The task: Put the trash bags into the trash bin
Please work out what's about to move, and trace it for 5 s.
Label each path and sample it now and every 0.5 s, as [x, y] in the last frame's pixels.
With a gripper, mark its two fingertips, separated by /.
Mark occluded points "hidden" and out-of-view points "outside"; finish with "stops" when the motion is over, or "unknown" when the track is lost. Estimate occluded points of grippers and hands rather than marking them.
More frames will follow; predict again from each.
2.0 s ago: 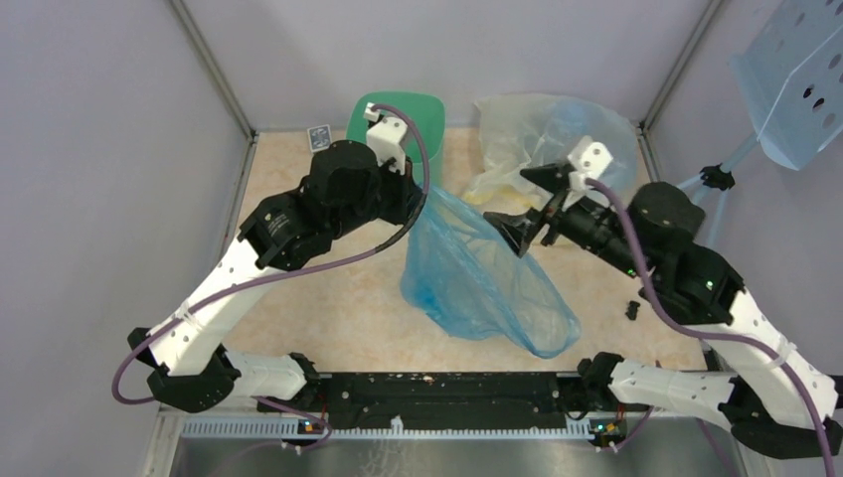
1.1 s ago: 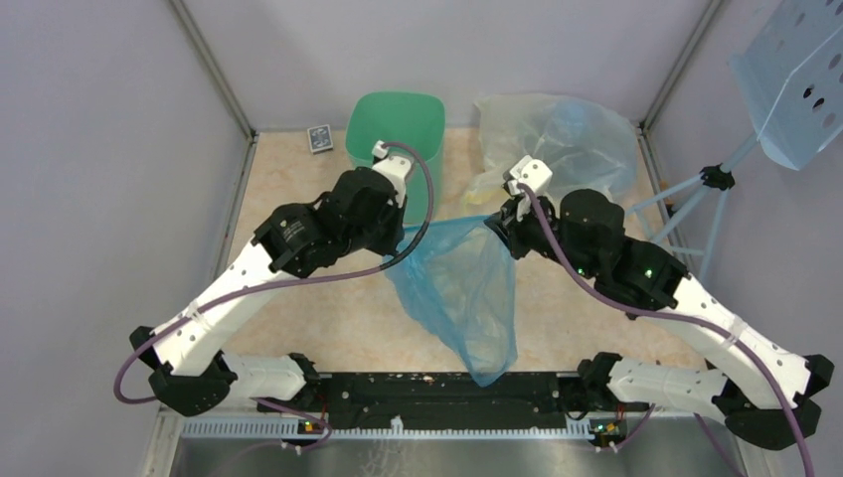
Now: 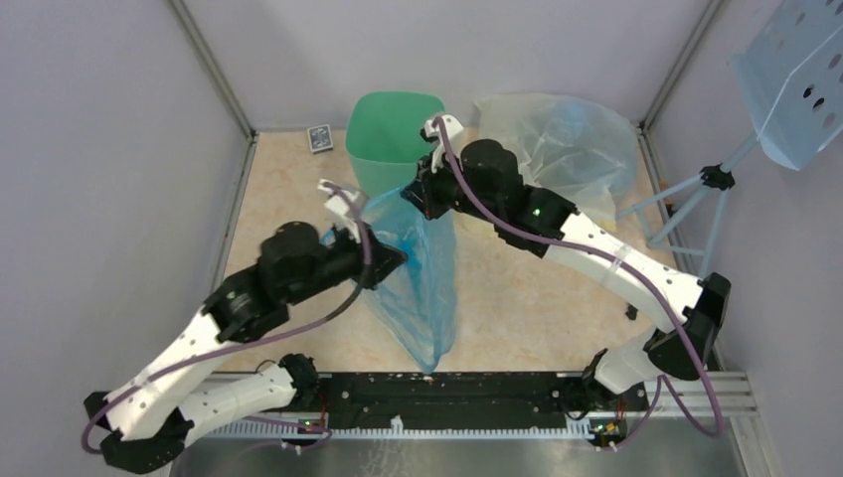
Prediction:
blue trash bag: [414, 270] [403, 262] [423, 252] [442, 249] [448, 237] [451, 222] [449, 210] [459, 212] [462, 219] [435, 222] [438, 244]
robot's left gripper: [405, 254]/[405, 254] [407, 269]/[407, 269] [417, 263]/[417, 263] [460, 222]/[460, 222] [455, 221]/[455, 221] [450, 240]/[454, 243] [432, 220]/[447, 228] [402, 237]/[416, 244] [403, 233]/[419, 239] [460, 259]/[475, 273] [479, 274]/[486, 289]
robot's right gripper: [401, 193]/[401, 192] [411, 190]/[412, 190] [412, 180]/[412, 180] [420, 177]/[420, 176] [459, 142]/[459, 142] [469, 139]/[469, 139] [499, 125]/[500, 125] [529, 124]/[529, 124] [539, 152]/[541, 151] [517, 166]/[519, 165] [506, 168]/[508, 168]

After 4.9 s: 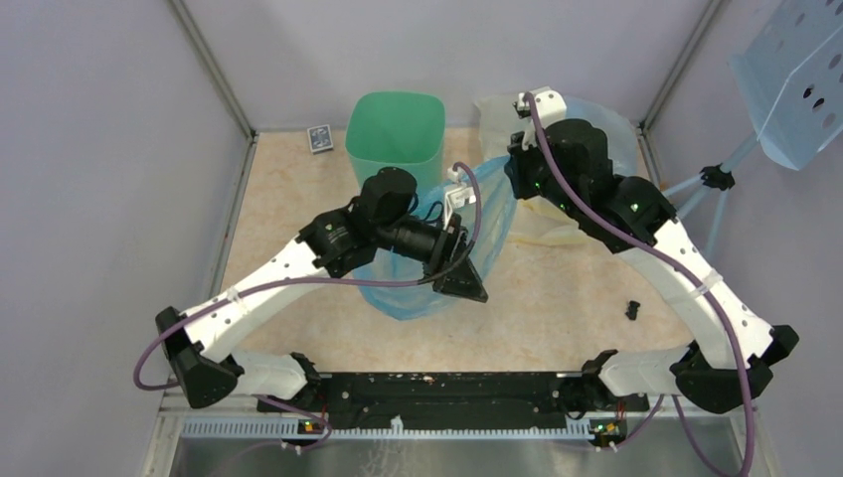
blue trash bag: [437, 242] [447, 257] [452, 252] [463, 188] [468, 121] [437, 90] [423, 97] [412, 103] [408, 94] [401, 85] [398, 89]
robot's left gripper: [481, 282]/[487, 295] [392, 207]/[429, 227] [395, 253]/[411, 262] [406, 186]/[406, 186] [382, 89]/[382, 89] [334, 30]/[334, 30] [336, 46]/[336, 46] [341, 54]/[341, 54] [335, 22]/[335, 22] [317, 14]/[317, 14] [326, 28]/[326, 28]
robot's right gripper: [507, 166]/[508, 166] [502, 178]/[503, 178] [501, 179]/[502, 178] [507, 125]/[507, 125] [509, 18]/[509, 18] outside outside [446, 41]/[488, 32] [470, 96]/[511, 83] [488, 146]/[496, 144] [436, 152]/[436, 152]

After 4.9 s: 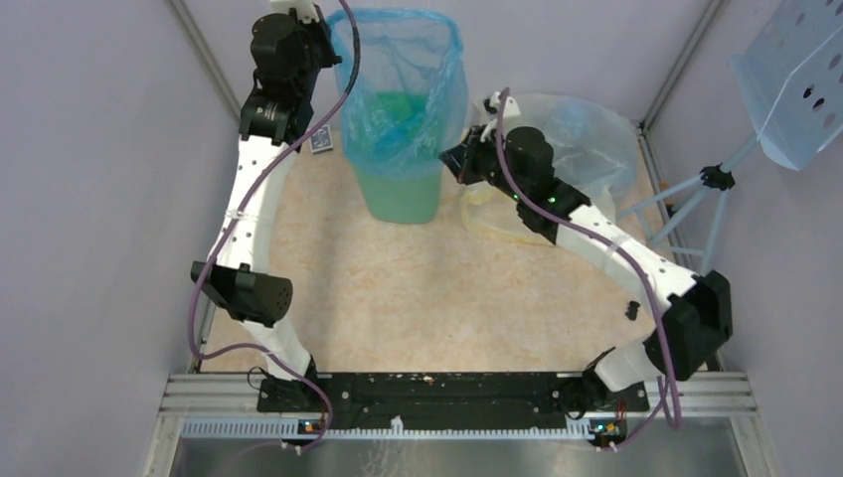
blue trash bag: [399, 90] [391, 82] [382, 92] [390, 97] [390, 97] [398, 104] [401, 116] [409, 124] [423, 127] [424, 128] [399, 136]
robot's left gripper: [325, 27]/[325, 27] [324, 32]/[324, 32] [315, 34]/[315, 34] [323, 47]/[323, 47] [326, 48]/[326, 48] [334, 62]/[334, 62] [352, 89]/[352, 89] [324, 97]/[324, 97] [366, 116]/[366, 116] [381, 134]/[381, 134] [320, 133]/[320, 133]
robot's right gripper: [442, 154]/[442, 154] [402, 117]/[403, 117] [385, 132]/[385, 132] [415, 127]/[427, 125] [405, 146]/[428, 139] [422, 157]/[422, 156] [442, 175]/[443, 175] [457, 185]/[457, 185] [470, 177]/[470, 177] [469, 177]/[470, 177] [463, 182]/[464, 182]

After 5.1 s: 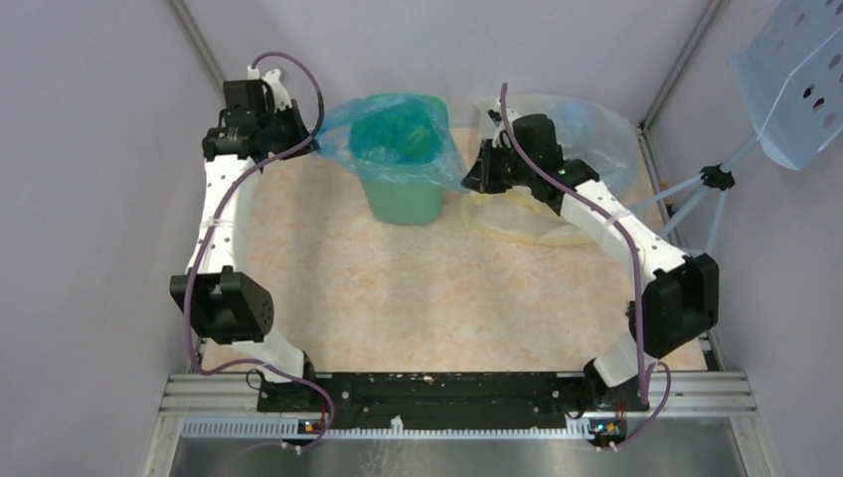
blue trash bag: [393, 138] [394, 145] [396, 141] [401, 141] [410, 154] [413, 159] [416, 159] [420, 158] [419, 156] [421, 156] [415, 164]
green trash bin: [400, 157] [402, 157] [402, 157] [402, 157] [413, 167] [416, 170] [416, 170] [416, 170] [416, 170] [416, 170] [414, 179]
robot's left gripper: [318, 146]/[318, 146] [325, 143]/[325, 143] [336, 131]/[346, 126] [355, 135]/[359, 131] [361, 164]/[365, 160] [347, 170]/[351, 168] [349, 169]/[350, 168] [324, 172]/[344, 162] [341, 172]/[354, 167] [363, 171]/[377, 166] [363, 159]/[365, 158]
robot's right gripper: [463, 183]/[463, 183] [467, 170]/[468, 170] [454, 133]/[466, 134] [447, 141]/[454, 141] [455, 174]/[460, 174] [471, 168]/[475, 168] [475, 175]/[483, 176] [470, 128]/[492, 123] [455, 130]/[480, 124] [456, 124]/[479, 119] [441, 149]/[461, 143]

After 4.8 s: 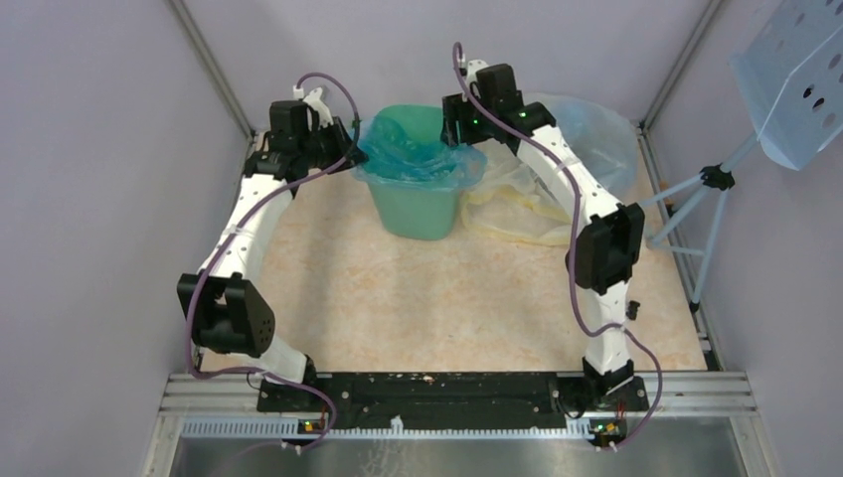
blue trash bag: [418, 156] [408, 182] [407, 202] [407, 231] [410, 239] [415, 221] stops
green trash bin: [414, 171] [414, 196] [413, 213] [409, 235] [409, 246] [415, 241] stops
robot's left gripper: [364, 159]/[367, 158] [359, 164]/[359, 164] [350, 188]/[350, 188] [360, 207]/[360, 207] [358, 206]/[358, 206] [364, 203]/[364, 203] [367, 201]/[367, 201] [364, 204]/[372, 206] [346, 190]/[365, 191] [335, 203]/[348, 201] [349, 211]/[354, 209]
robot's right gripper: [441, 140]/[462, 135] [443, 172]/[465, 163] [431, 211]/[452, 193] [379, 240]/[395, 216] [392, 230]/[392, 229] [441, 165]/[441, 164] [453, 178]/[455, 178] [472, 174]/[491, 170] [456, 182]/[479, 175] [454, 215]/[459, 214] [473, 220]/[473, 220]

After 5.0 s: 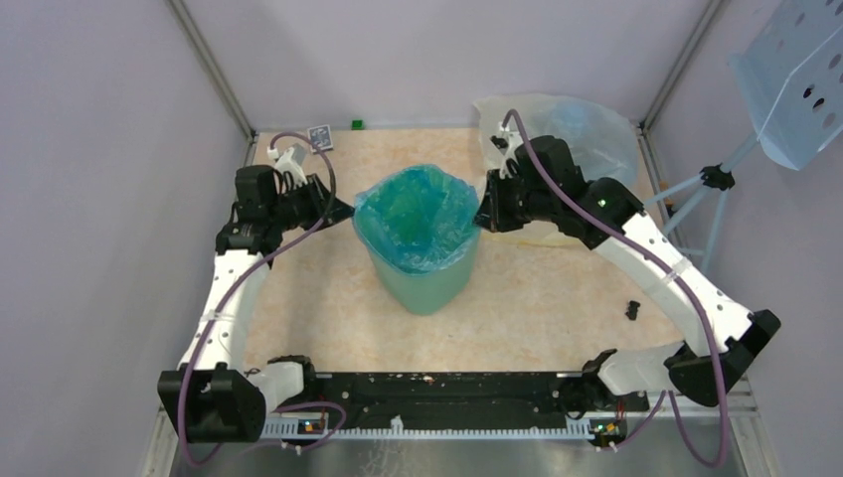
robot's left gripper: [350, 211]/[354, 210] [360, 221]/[361, 220] [362, 233]/[363, 233] [357, 236]/[357, 236] [342, 246]/[354, 238] [363, 263]/[363, 249] [368, 260]/[365, 246] [387, 262]/[385, 251] [380, 253]/[380, 253] [376, 254]/[376, 254] [372, 252]/[372, 252]
robot's right gripper: [475, 220]/[475, 220] [486, 246]/[486, 246] [472, 272]/[472, 272] [473, 266]/[477, 265] [470, 268]/[488, 266] [474, 276]/[480, 287] [457, 268]/[458, 279] [455, 264]/[455, 264] [462, 277]/[462, 277] [473, 265]/[479, 271] [498, 228]/[508, 228]

